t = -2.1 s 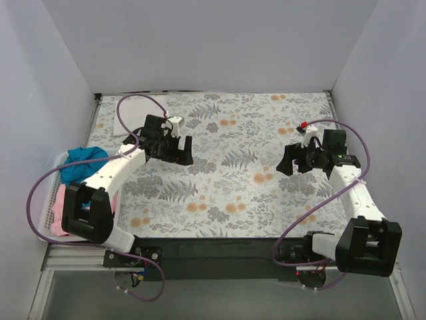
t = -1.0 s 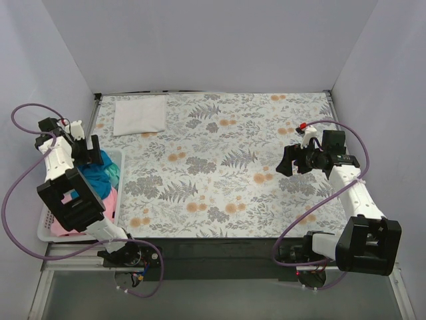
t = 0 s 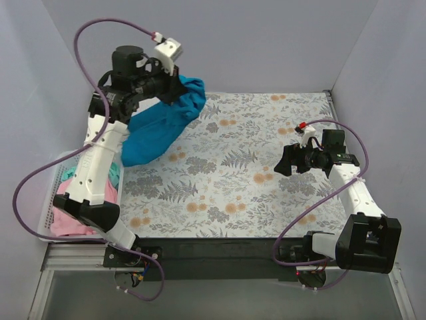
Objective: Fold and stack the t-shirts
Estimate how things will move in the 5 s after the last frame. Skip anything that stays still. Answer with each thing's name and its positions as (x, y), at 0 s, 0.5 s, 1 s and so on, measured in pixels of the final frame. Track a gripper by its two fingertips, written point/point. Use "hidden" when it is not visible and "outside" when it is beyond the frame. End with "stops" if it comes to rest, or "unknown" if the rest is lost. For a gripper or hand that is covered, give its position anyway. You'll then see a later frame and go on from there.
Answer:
teal blue t-shirt: (162, 123) (232, 140) (230, 161) (230, 161) (230, 161) (232, 163) (238, 163) (239, 165) (235, 167) stops
robot's left gripper: (191, 92)/(191, 92) (168, 112)/(178, 101) (166, 170)/(177, 163) (188, 182)/(198, 181) (197, 184)/(200, 184) (186, 166)/(187, 166) (199, 186)/(207, 187) (205, 181)/(205, 181) (169, 139)/(169, 139) (174, 138)/(174, 138) (174, 138)/(174, 138)
robot's right gripper: (275, 168)/(291, 162) (279, 166)/(295, 159) (278, 173)/(293, 163) (263, 185)/(273, 173) (268, 187)/(271, 184) (277, 174)/(277, 174) (278, 171)/(278, 171) (279, 170)/(279, 170) (292, 170)/(292, 170) (286, 159)/(294, 150) (273, 192)/(275, 185)

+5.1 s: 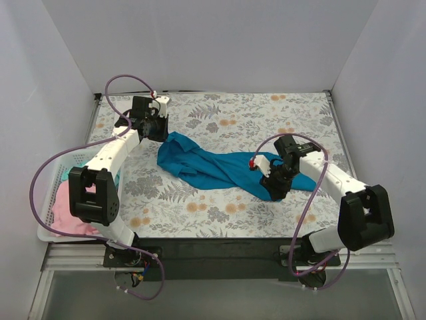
teal blue t-shirt: (233, 168) (233, 168) (235, 163) (233, 151) (227, 136) (236, 116) (248, 73) (240, 88) (238, 148) stops
robot's left gripper: (174, 139)/(174, 139) (174, 139)/(174, 139) (174, 141)/(174, 141) (168, 113)/(168, 113) (132, 97)/(132, 97) (160, 66)/(160, 66) outside (180, 133)/(180, 133) (179, 189)/(182, 192) (188, 195)/(192, 199) (188, 181)/(192, 182)
robot's right gripper: (272, 199)/(274, 192) (270, 203)/(273, 197) (276, 175)/(276, 175) (306, 128)/(306, 128) (357, 85)/(357, 85) (334, 65)/(334, 65) outside (318, 111)/(318, 111) (302, 179)/(302, 177) (302, 175)/(306, 164) (300, 179)/(303, 176)

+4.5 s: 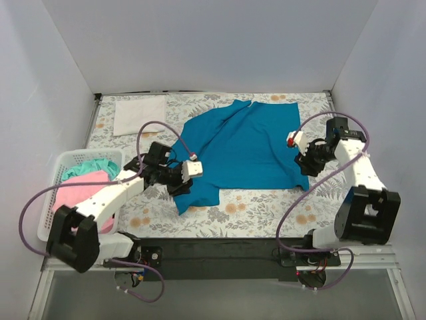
teal blue t-shirt: (240, 151) (240, 151) (240, 161) (241, 171) (241, 175) (240, 173) (239, 172) (238, 172) (238, 171) (238, 169) (238, 162)
robot's left gripper: (189, 194)/(193, 197) (188, 182)/(192, 183) (181, 213)/(184, 215) (205, 120)/(208, 120) (214, 129)/(216, 128) (206, 129)/(207, 128) (185, 128)/(185, 128) (184, 129)/(187, 128) (193, 130)/(196, 129) (194, 123)/(196, 122) (193, 121)/(202, 117)
robot's right gripper: (301, 174)/(305, 165) (301, 182)/(304, 178) (316, 207)/(317, 205) (306, 150)/(309, 147) (301, 137)/(303, 135) (303, 144)/(305, 143) (308, 147)/(310, 146) (307, 139)/(309, 138) (306, 137)/(308, 136) (308, 131)/(309, 130) (305, 122)/(313, 116)

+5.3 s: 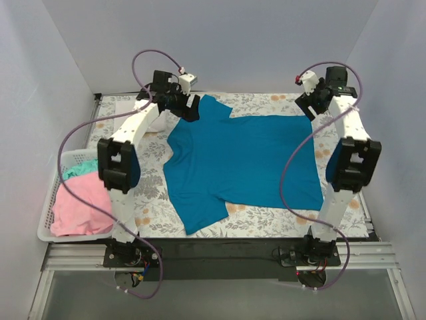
teal blue t-shirt: (238, 162) (238, 162) (238, 162) (238, 162) (238, 162) (238, 162) (237, 163) (236, 159) (238, 150) (238, 148) (238, 146)
robot's left gripper: (190, 118)/(205, 114) (182, 163)/(194, 162) (180, 175)/(192, 175) (179, 181)/(192, 181) (175, 210)/(184, 216) (180, 211)/(186, 217) (179, 218)/(179, 218) (179, 197)/(179, 197) (184, 170)/(184, 170) (183, 159)/(183, 159) (185, 156)/(185, 156)
robot's right gripper: (307, 114)/(322, 101) (308, 190)/(314, 178) (311, 216)/(316, 205) (314, 211)/(317, 202) (316, 205)/(316, 205) (315, 205)/(315, 205) (316, 203)/(316, 203) (318, 188)/(318, 188) (317, 171)/(317, 171) (315, 165)/(315, 165) (314, 162)/(314, 162)

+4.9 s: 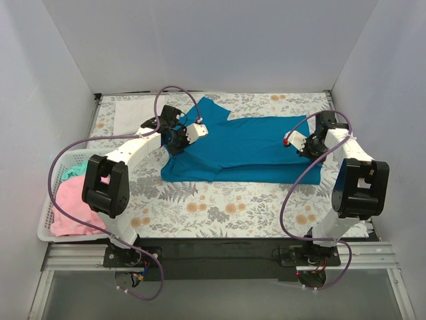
robot's left gripper: (185, 157)/(185, 157) (185, 152)/(185, 152) (186, 152)/(186, 152) (184, 152)/(186, 153) (171, 162)/(178, 160) (172, 171)/(177, 169) (171, 180)/(171, 180) (174, 168)/(178, 167) (178, 181)/(185, 177) stops
robot's right gripper: (314, 162)/(314, 162) (314, 159)/(314, 159) (313, 160)/(313, 160) (312, 162)/(314, 157) (317, 166)/(325, 159) (307, 182)/(312, 179) (313, 185)/(317, 181) (302, 169)/(309, 163) (234, 172)/(242, 167) (212, 182)/(222, 180) (209, 183)/(218, 183)

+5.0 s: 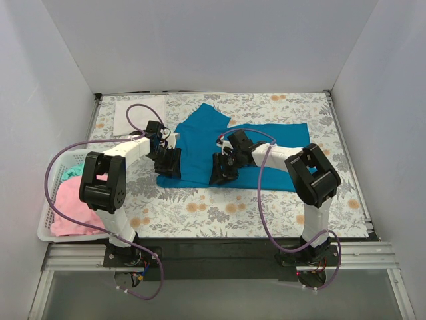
robot's left gripper: (178, 179)/(185, 175) (177, 178)/(183, 174) (185, 171)/(185, 171) (197, 145)/(197, 145) (201, 133)/(202, 132) (183, 139)/(187, 135) (172, 181)/(175, 179) (165, 192)/(170, 191) (180, 131)/(188, 128) (182, 130)/(191, 126) (181, 134)/(190, 130)
robot's right gripper: (209, 183)/(217, 183) (208, 182)/(215, 182) (210, 183)/(217, 183) (221, 183)/(226, 181) (231, 186)/(235, 184) (255, 177)/(259, 175) (287, 186)/(291, 183) (289, 200)/(293, 195) (295, 136)/(305, 129) (296, 128)/(307, 122) (297, 131)/(300, 129)

